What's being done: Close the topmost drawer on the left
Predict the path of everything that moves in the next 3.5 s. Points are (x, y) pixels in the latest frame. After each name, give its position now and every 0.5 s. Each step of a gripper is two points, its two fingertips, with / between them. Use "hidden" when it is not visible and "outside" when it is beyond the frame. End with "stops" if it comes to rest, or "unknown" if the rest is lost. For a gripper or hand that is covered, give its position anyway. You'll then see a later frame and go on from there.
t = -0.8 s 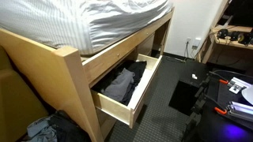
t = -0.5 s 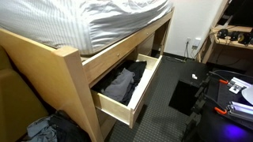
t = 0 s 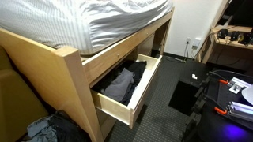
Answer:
gripper: (225, 13)/(220, 23) (218, 34)/(215, 45) (215, 62)/(213, 74) (201, 67)/(193, 77) (205, 86)/(193, 97) (199, 86)/(187, 95) (199, 93)/(185, 99) (182, 87)/(168, 87)

